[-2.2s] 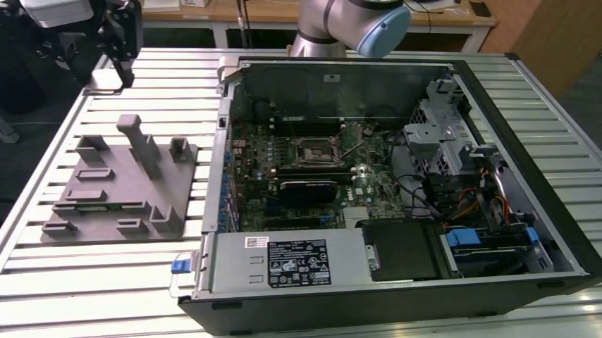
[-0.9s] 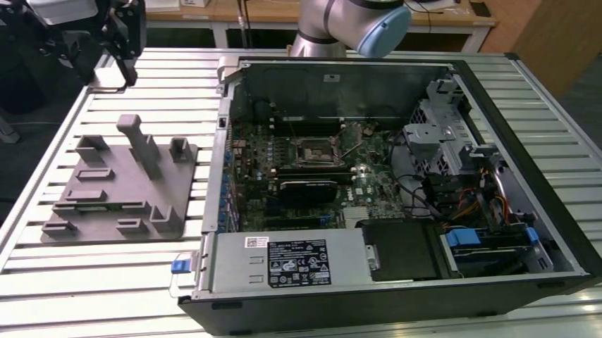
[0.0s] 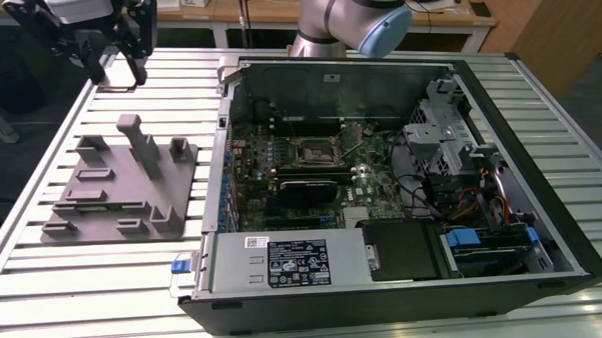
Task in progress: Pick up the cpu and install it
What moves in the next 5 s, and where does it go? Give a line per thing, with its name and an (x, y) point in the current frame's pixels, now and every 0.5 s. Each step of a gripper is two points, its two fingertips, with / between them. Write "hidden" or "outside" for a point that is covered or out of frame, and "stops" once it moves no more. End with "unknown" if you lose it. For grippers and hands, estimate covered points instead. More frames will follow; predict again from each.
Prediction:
silver square CPU: (119, 78) (131, 78) (145, 78) (160, 78) (175, 78) (190, 78) (206, 78) (221, 78) (232, 78) (243, 78) (255, 78)
gripper: (147, 93)/(112, 92) (160, 93)/(125, 92) (173, 92)/(138, 92) (188, 92)/(153, 92) (202, 92)/(168, 92) (216, 92)/(182, 92) (231, 92)/(198, 92) (244, 92)/(211, 91) (254, 92)/(221, 91) (264, 91)/(231, 91) (276, 91)/(243, 91)

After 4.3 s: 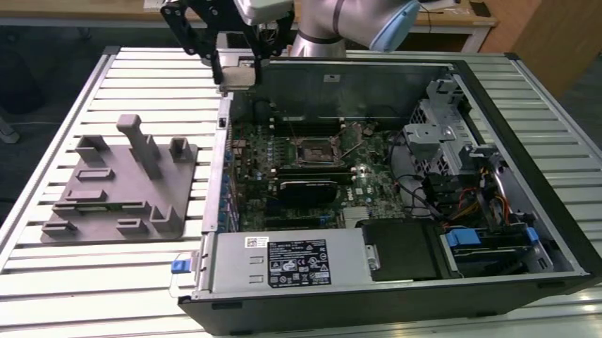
silver square CPU: (238, 78) (250, 78) (262, 78) (273, 78) (284, 78) (294, 78) (305, 78) (315, 78) (322, 80) (326, 85) (328, 91)
gripper: (260, 91)/(227, 91) (271, 91)/(238, 91) (282, 91)/(250, 91) (293, 91)/(261, 91) (303, 91)/(271, 91) (312, 91)/(280, 90) (322, 91)/(290, 90) (332, 90)/(301, 90) (338, 93)/(307, 93) (341, 98)/(310, 98) (343, 103)/(312, 103)

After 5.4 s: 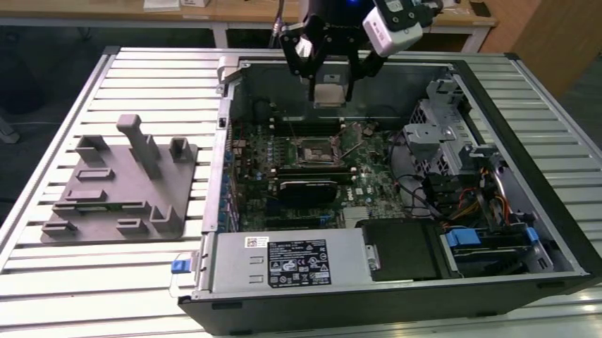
silver square CPU: (329, 95) (329, 99) (330, 103) (330, 107) (330, 111) (329, 114) (328, 116) (327, 119) (327, 121) stops
gripper: (344, 107)/(314, 107) (344, 111)/(315, 111) (344, 116)/(316, 115) (344, 119)/(316, 119) (343, 121)/(315, 121) (342, 122)/(314, 122) (341, 124)/(314, 124) (340, 127)/(314, 127) (339, 130)/(313, 130) stops

